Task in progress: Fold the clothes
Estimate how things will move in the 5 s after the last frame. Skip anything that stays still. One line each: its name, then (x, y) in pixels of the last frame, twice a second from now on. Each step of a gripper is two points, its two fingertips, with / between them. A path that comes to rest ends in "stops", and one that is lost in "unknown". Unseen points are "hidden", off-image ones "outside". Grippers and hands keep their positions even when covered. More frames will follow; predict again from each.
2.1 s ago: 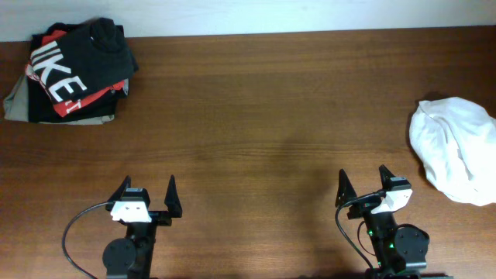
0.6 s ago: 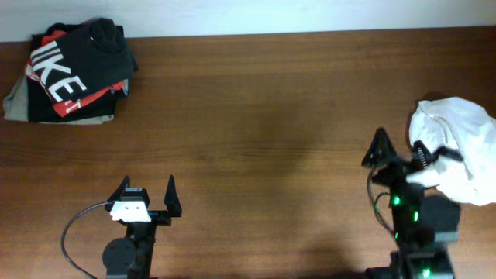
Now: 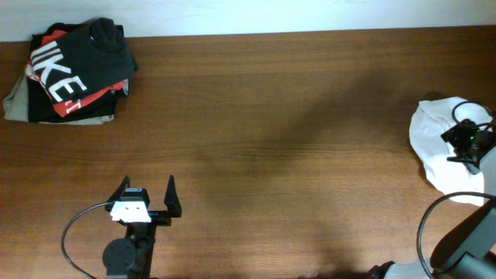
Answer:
white t-shirt: (457, 150) (457, 150) (457, 150) (457, 150) (457, 150) (457, 150) (432, 147) (314, 140) (267, 152) stops
robot's left gripper: (128, 178)/(170, 178) (128, 178)/(170, 178) (128, 178)/(170, 178) (128, 178)/(170, 178) (128, 178)/(170, 178) (128, 178)/(170, 178) (128, 178)/(170, 178) (128, 178)/(170, 178) (128, 178)/(170, 178) (131, 178)/(172, 178) (173, 152)/(209, 179)
robot's right gripper: (450, 135)/(468, 157) (441, 133)/(452, 148) (457, 134)/(459, 137) (452, 131)/(462, 143) (444, 134)/(454, 146) (446, 140)/(450, 144) (467, 116)/(468, 116) (196, 166)/(196, 166) (347, 113)/(381, 130) (417, 126)/(448, 153) (418, 126)/(448, 153)

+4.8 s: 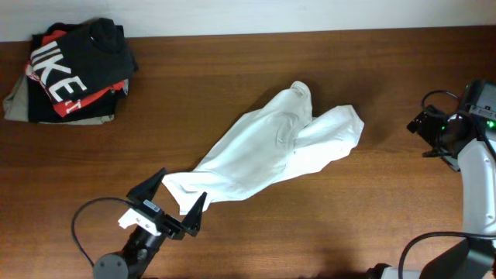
white t-shirt: (267, 152) (267, 152) (267, 152) (267, 152) (267, 152) (267, 152) (267, 150) (237, 146) (217, 145) stops
robot's left gripper: (166, 171)/(204, 194) (218, 138)/(242, 161) (258, 159)/(285, 186) (278, 150)/(298, 178) (269, 147)/(280, 160) (271, 150)/(279, 159) (263, 141)/(263, 142) (127, 129)/(127, 129) (145, 143)/(184, 135) (194, 204)/(222, 203) (195, 204)/(208, 202)

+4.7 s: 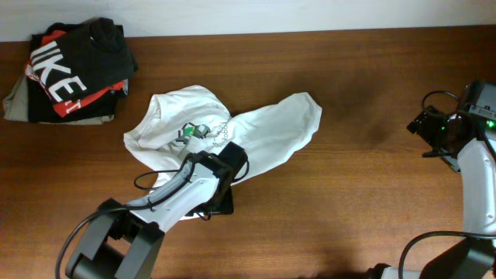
white t-shirt: (217, 145) (217, 145) (217, 145) (216, 145) (243, 152) (265, 157) (269, 157) (274, 157) (264, 169) (254, 182) (244, 194)
robot's left gripper: (194, 209)/(219, 208) (203, 203)/(203, 203) (203, 203)/(203, 203) (203, 202)/(203, 202) (149, 165)/(149, 165) (183, 172)/(183, 172) (181, 170)/(181, 170) (182, 170)/(182, 170) (183, 166)/(183, 166) (171, 148)/(171, 148) (58, 183)/(58, 183)
robot's right gripper: (417, 126)/(448, 154) (418, 126)/(449, 153) (294, 137)/(325, 148) (281, 143)/(295, 147) (334, 119)/(335, 120) (370, 142)/(393, 157) (367, 168)/(393, 193) (360, 187)/(380, 205) (361, 184)/(377, 194) (397, 162)/(398, 162) (427, 158)/(427, 158)

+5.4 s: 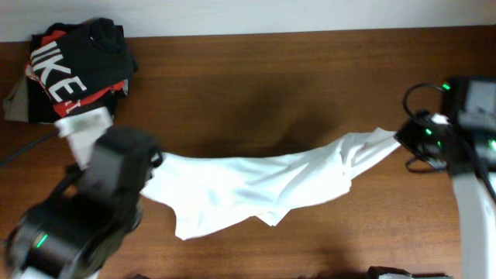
white t-shirt: (254, 184) (263, 182) (263, 182) (264, 183) (265, 184) (266, 184) (266, 182) (267, 180) (270, 179) (277, 172) (279, 161)
robot's left gripper: (106, 150)/(106, 150) (160, 135)/(160, 135) (165, 135)/(165, 135) (167, 136)/(167, 136) (167, 136)/(167, 136) (168, 136)/(168, 136) (167, 136)/(167, 136) (71, 167)/(71, 167) (40, 175)/(40, 175) (167, 34)/(169, 34) (171, 93)/(205, 96)
robot's right gripper: (412, 135)/(413, 135) (355, 150)/(392, 164) (323, 180)/(350, 193) (307, 184)/(335, 194) (338, 160)/(340, 161) (338, 153)/(366, 165) (349, 175)/(349, 175) (431, 135)/(431, 135) (429, 132)/(430, 132) (372, 50)/(391, 59) (349, 101)/(370, 107)

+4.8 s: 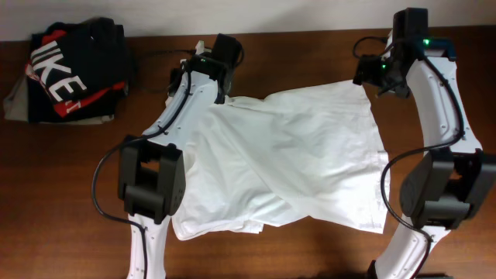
white t-shirt: (279, 161) (279, 161) (279, 161) (279, 153) (279, 143) (279, 142) (279, 142) (279, 140) (279, 132) (270, 122) (269, 120)
robot's left gripper: (171, 82)/(204, 87) (171, 95)/(205, 98) (170, 95)/(205, 98) (170, 95)/(205, 98) (171, 95)/(205, 97) (169, 108)/(215, 112) (206, 191)/(248, 203) (213, 224)/(238, 231) (202, 182)/(202, 182) (173, 154)/(193, 150) (205, 163)/(217, 162)
robot's right gripper: (355, 79)/(386, 88) (355, 113)/(371, 116) (360, 115)/(371, 118) (372, 83)/(372, 83) (367, 54)/(391, 60) (396, 26)/(434, 44) (348, 128)/(385, 143) (368, 127)/(403, 145) (368, 126)/(403, 144) (344, 145)/(378, 160) (341, 145)/(375, 159)

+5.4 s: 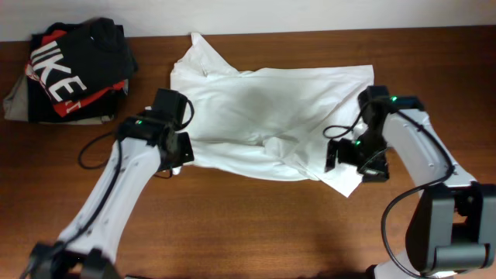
white t-shirt: (269, 119) (264, 120) (259, 120) (254, 125) (249, 132) (248, 133) (248, 132) (252, 126) (252, 119) (250, 113) (250, 113)
robot's left gripper: (174, 158)/(174, 158) (170, 165)/(170, 165) (155, 156)/(155, 156) (168, 164)/(168, 164) stops
robot's right gripper: (328, 170)/(363, 180) (315, 189)/(346, 198) (374, 141)/(374, 141) (352, 129)/(373, 137) (337, 143)/(355, 150) (327, 136)/(342, 144) (338, 139)/(338, 139) (328, 79)/(328, 79) (326, 59)/(326, 59) (309, 71)/(336, 82) (319, 99)/(333, 102)

